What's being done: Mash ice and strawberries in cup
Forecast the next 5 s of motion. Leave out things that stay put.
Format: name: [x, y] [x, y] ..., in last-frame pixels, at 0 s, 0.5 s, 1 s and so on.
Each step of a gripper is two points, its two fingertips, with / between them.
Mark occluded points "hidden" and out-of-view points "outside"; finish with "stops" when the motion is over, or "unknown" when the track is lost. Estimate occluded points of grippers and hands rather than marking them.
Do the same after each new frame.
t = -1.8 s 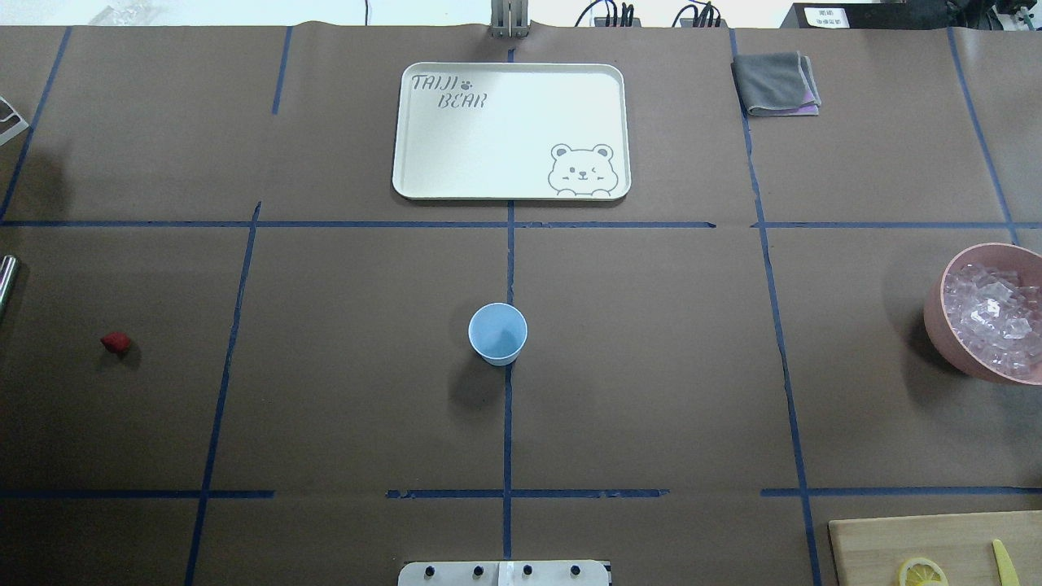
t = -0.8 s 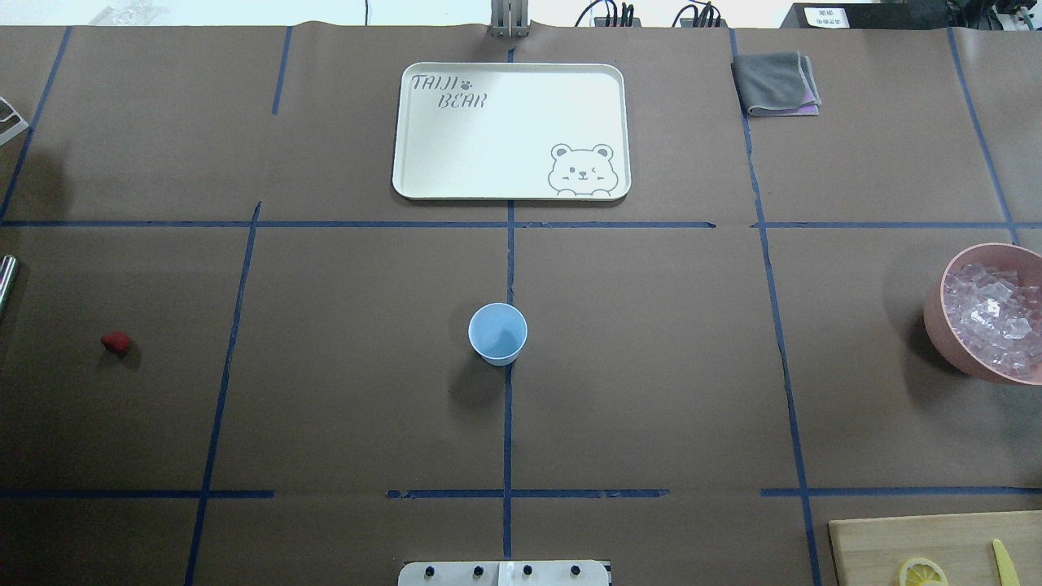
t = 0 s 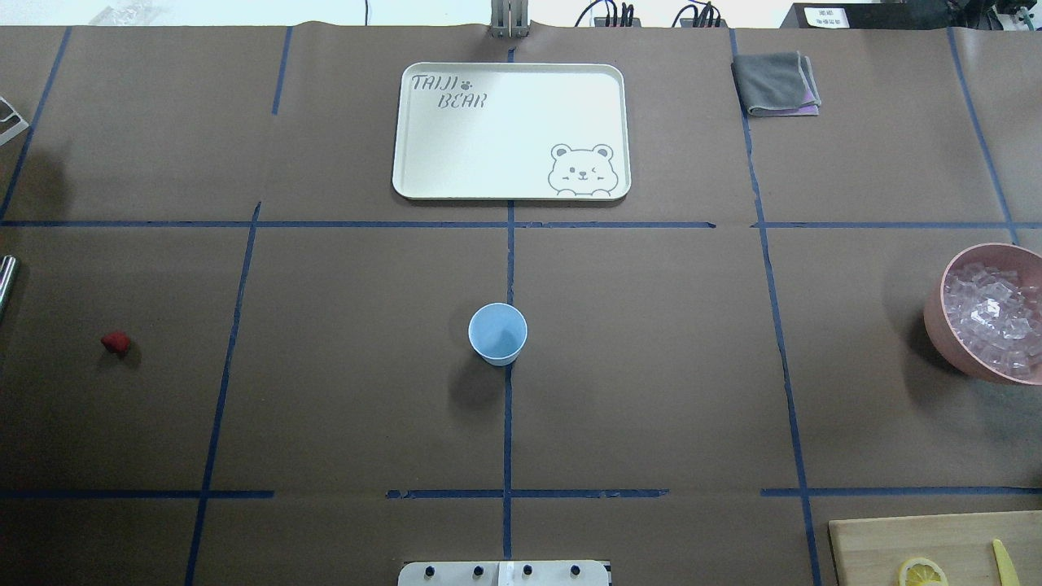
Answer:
clear ice cube: [992, 298] [992, 298] [992, 298] [992, 298] [992, 298] [992, 298] [992, 298] [992, 298] [992, 298] [999, 270] [936, 218]
robot's right gripper: outside [993, 257]/outside [969, 268]/[1024, 264] [963, 282]/[1013, 278] [970, 299]/[1015, 295] [966, 302]/[1005, 297] [962, 303]/[1001, 298] [967, 306]/[999, 302] [974, 304]/[992, 301] [985, 274]/[1005, 272] [921, 223]/[941, 220]

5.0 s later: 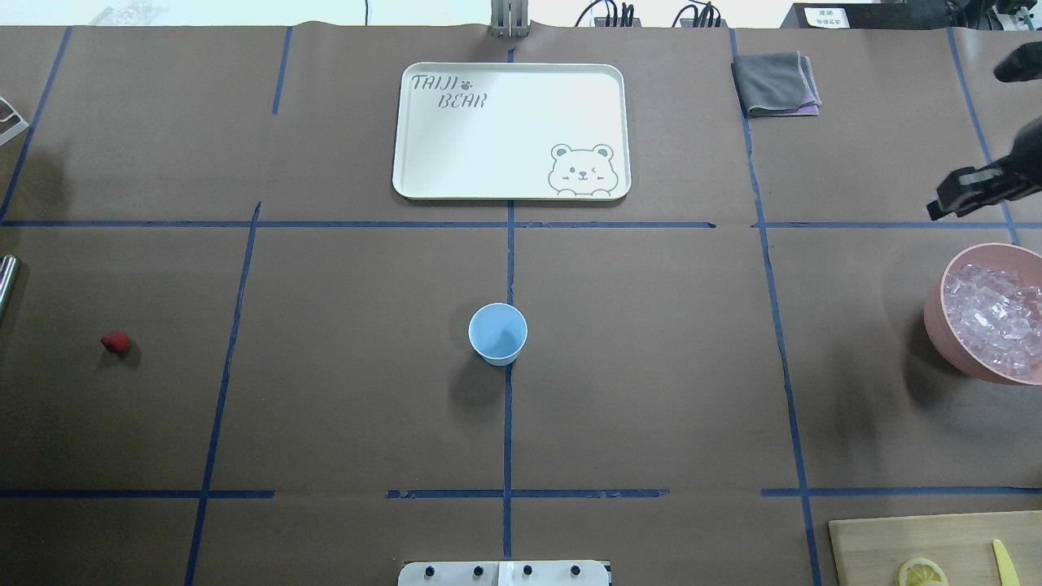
clear ice cube: [935, 216] [800, 215] [663, 246] hidden hidden hidden [498, 342] stops
robot's right gripper: [918, 223]/[939, 220] [778, 222]/[799, 218] [614, 259]/[637, 257] [498, 303]/[522, 303] [472, 323]/[494, 323] [471, 333]/[500, 333] [457, 319]/[525, 318] [548, 240]/[616, 235] [714, 209]/[775, 193] [893, 232]/[944, 207] [978, 290]/[1022, 262]

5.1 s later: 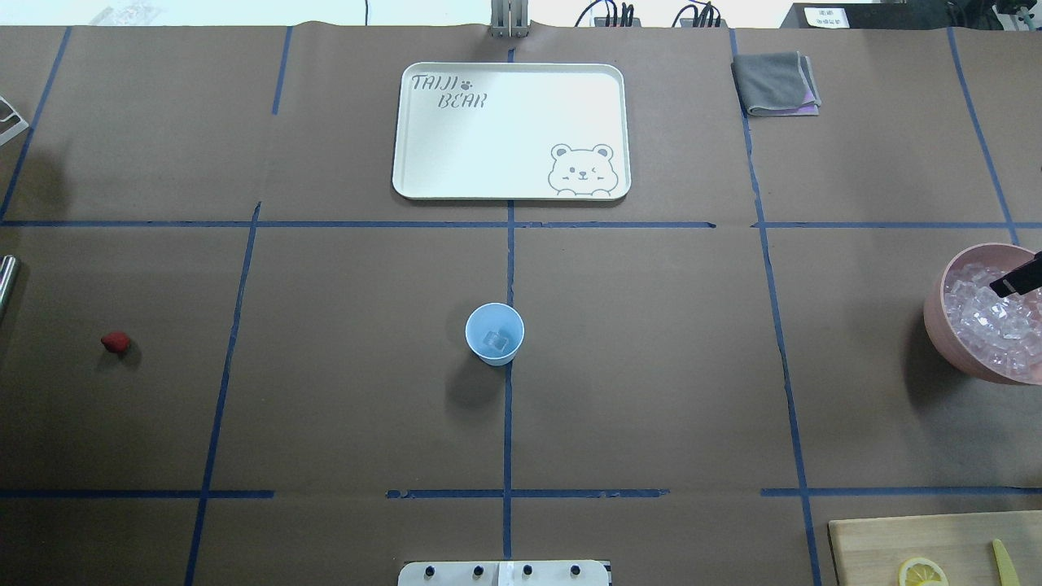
clear ice cube: [972, 322] [972, 322] [972, 322] [972, 322] [967, 306] [954, 262] [941, 219] [813, 220] [648, 249] [546, 282] [503, 315]
robot's right gripper: [980, 298]/[1024, 270] [965, 316]/[1008, 288] [957, 327]/[999, 300] [955, 331]/[991, 308] [962, 325]/[973, 318] [968, 300]/[980, 293] [932, 222]/[949, 219] [792, 218]/[810, 218] [627, 248]/[646, 250] [504, 295]/[524, 299] [477, 323]/[495, 326]

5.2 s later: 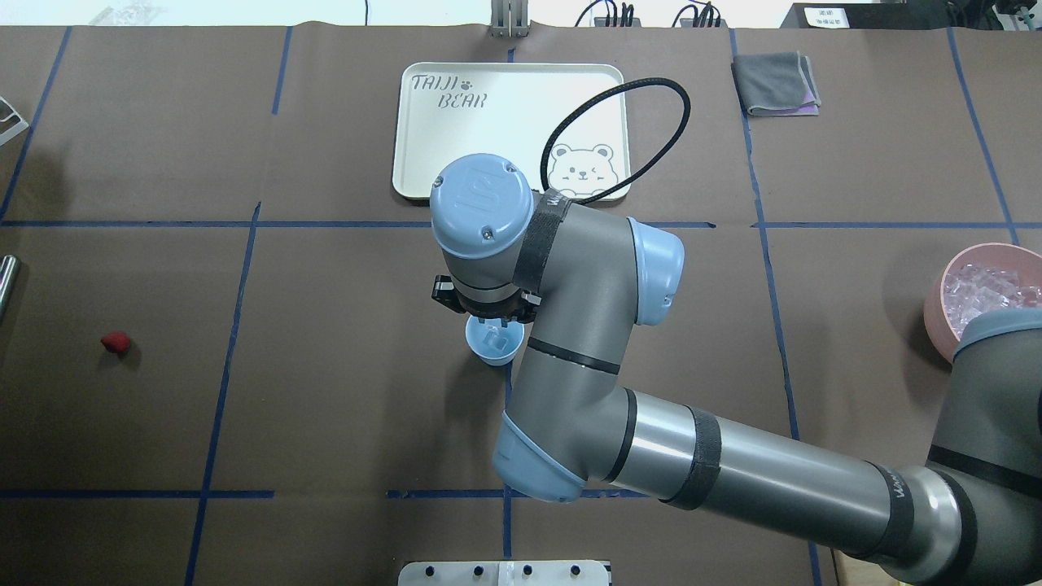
clear ice cube: [495, 326] [491, 345] stops
robot's right gripper: [477, 325]/[496, 328] [463, 326]/[510, 332] [476, 279]/[545, 287] [633, 235]/[701, 234] [855, 232]/[915, 216] [983, 290]/[1035, 268] [1005, 315]/outside [992, 328]/[1040, 311] [979, 340]/[1022, 323] [976, 344]/[1015, 327] [986, 341]/[1007, 331]

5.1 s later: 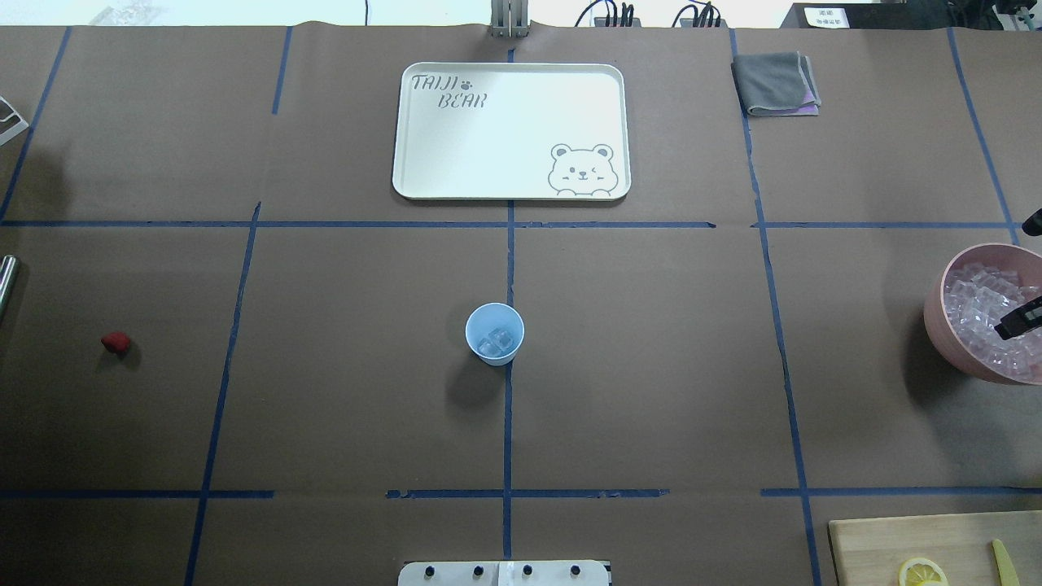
clear ice cube: [1003, 334] [996, 302] [978, 262] [842, 253] [701, 251] [575, 292] [504, 318] [497, 325] [491, 331] stops
robot's right gripper: [988, 339]/[1004, 332] [989, 316]/[1005, 309] [960, 263]/[977, 257] [827, 236]/[845, 234] [667, 255]/[688, 255] [542, 303]/[563, 303] [484, 321]/[505, 322] [471, 327]/[501, 329] [455, 308]/[523, 310] [510, 200]/[580, 207] [656, 134]/[722, 134]

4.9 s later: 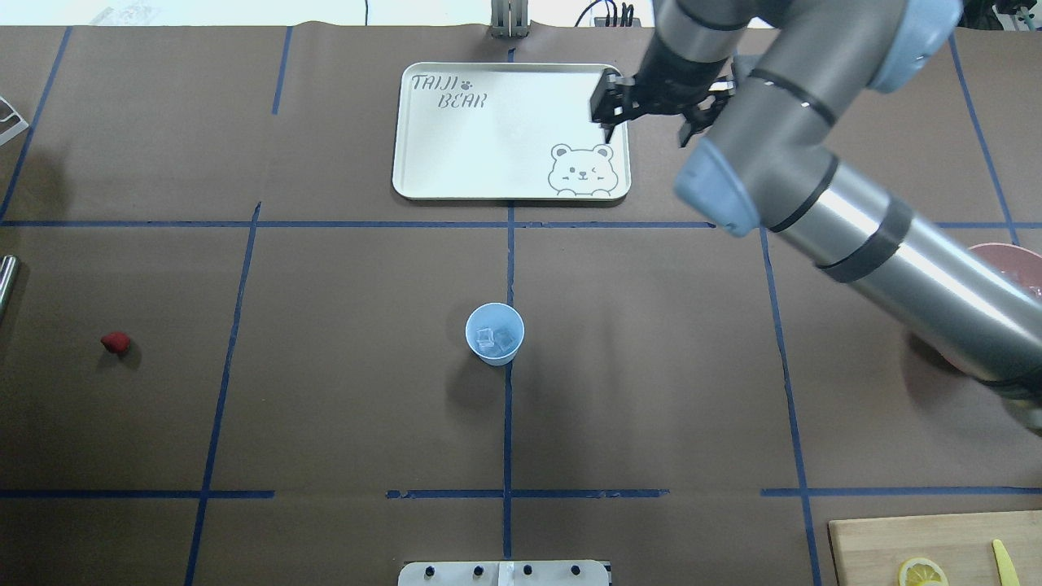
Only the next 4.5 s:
robot's left gripper: outside outside outside outside outside outside/[6, 240] [29, 308]/[92, 310] [53, 332]/[115, 335] [60, 344]/[121, 348] [77, 350]/[120, 354]
robot's right gripper: [606, 146]/[673, 149] [829, 121]/[888, 110] [1040, 171]/outside outside outside outside stops

